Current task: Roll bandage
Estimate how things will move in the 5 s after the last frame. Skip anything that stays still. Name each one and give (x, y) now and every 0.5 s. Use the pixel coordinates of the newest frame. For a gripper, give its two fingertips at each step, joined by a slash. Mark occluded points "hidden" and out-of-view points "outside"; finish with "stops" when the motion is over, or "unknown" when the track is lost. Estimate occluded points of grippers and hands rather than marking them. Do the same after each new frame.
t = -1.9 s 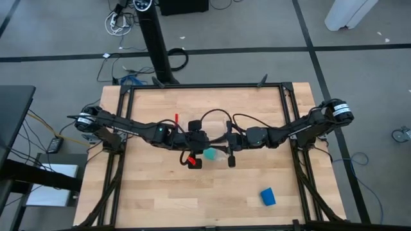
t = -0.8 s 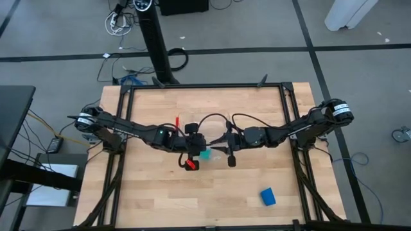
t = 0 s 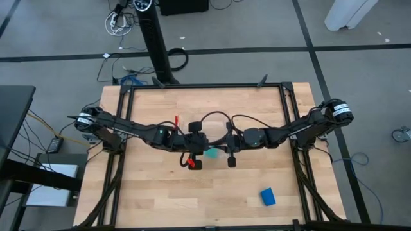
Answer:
clear plastic bag with teal block: (214, 152) (216, 152) (214, 153) (213, 153) (215, 152) (216, 151) (216, 153) (218, 159) (216, 158) (214, 155) (209, 163)
robot's left gripper: (210, 146)/(210, 147) (205, 145)/(205, 146) (203, 144)/(203, 145) (208, 145)/(208, 146) (210, 145)/(210, 147) (202, 148)/(202, 149) (204, 148)/(204, 150) (210, 147)/(210, 149) (210, 145)/(210, 147) (204, 151)/(204, 153) (203, 151)/(203, 152)

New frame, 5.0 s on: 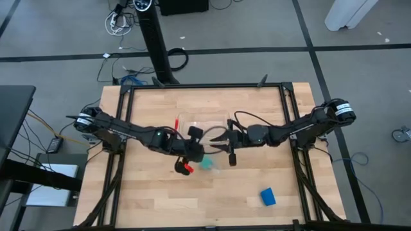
clear plastic bag with teal block: (209, 163) (209, 172) (215, 178) (220, 184) (219, 185) (222, 182) (215, 165) (213, 156) (215, 152) stops
robot's left gripper: (203, 151)/(203, 152) (209, 160)/(208, 161) (215, 169)/(215, 169) (220, 177)/(219, 178) (222, 174)/(221, 175) (224, 161)/(221, 167) (219, 145)/(218, 156) (210, 137)/(210, 149) (205, 141)/(208, 152) (206, 143)/(208, 154) (210, 146)/(210, 151)
robot's right gripper: (210, 146)/(210, 142) (213, 149)/(212, 145) (225, 155)/(222, 149) (228, 164)/(222, 156) (223, 161)/(223, 161) (224, 158)/(224, 158) (225, 153)/(225, 153) (227, 153)/(227, 153) (230, 144)/(230, 144) stops

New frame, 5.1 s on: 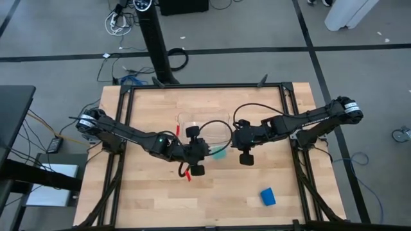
clear plastic bag with teal block: (218, 153) (218, 155) (218, 156) (218, 156) (218, 156) (214, 155) (211, 153) (210, 153) (214, 158) (216, 161) (216, 162)
robot's left gripper: (210, 147)/(210, 150) (210, 148)/(210, 148) (212, 148)/(212, 148) (211, 148)/(211, 148) (212, 148)/(212, 148) (211, 147)/(211, 147) (210, 146)/(210, 147) (210, 146)/(211, 147) (210, 152)/(210, 152) (208, 158)/(208, 158) (207, 159)/(207, 159)
robot's right gripper: (231, 146)/(231, 146) (231, 148)/(230, 144) (214, 151)/(214, 145) (211, 151)/(211, 146) (211, 149)/(211, 149) (215, 149)/(215, 149) (222, 151)/(222, 151) (230, 154)/(230, 154) (234, 157)/(234, 154) (228, 168)/(226, 162) (221, 165)/(219, 160)

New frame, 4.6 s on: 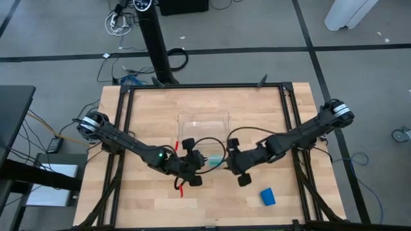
robot's left gripper: (207, 158)/(207, 158) (207, 159)/(207, 159) (209, 159)/(209, 159) (206, 160)/(206, 161) (207, 163)/(207, 165) (211, 154)/(211, 155) (214, 160)/(214, 162) (214, 166)/(214, 167) stops
robot's right gripper: (224, 168)/(223, 162) (220, 165)/(219, 160) (218, 165)/(216, 159) (215, 172)/(211, 165) (218, 172)/(211, 164) (219, 174)/(212, 167) (216, 182)/(209, 173) (217, 180)/(211, 171) (219, 180)/(213, 172) (221, 180)/(216, 172) (233, 186)/(229, 175)

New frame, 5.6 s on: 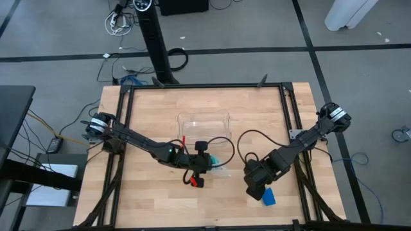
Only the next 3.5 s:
blue block: (268, 196) hidden (268, 196) (267, 196) (266, 196) hidden (234, 167) (229, 166)
robot's right gripper: (256, 189)/(261, 181) (268, 203)/(276, 195) (263, 201)/(274, 195) (263, 204)/(274, 199) (265, 204)/(273, 200) (266, 199)/(271, 194) (244, 174)/(247, 168) (229, 170)/(230, 163)

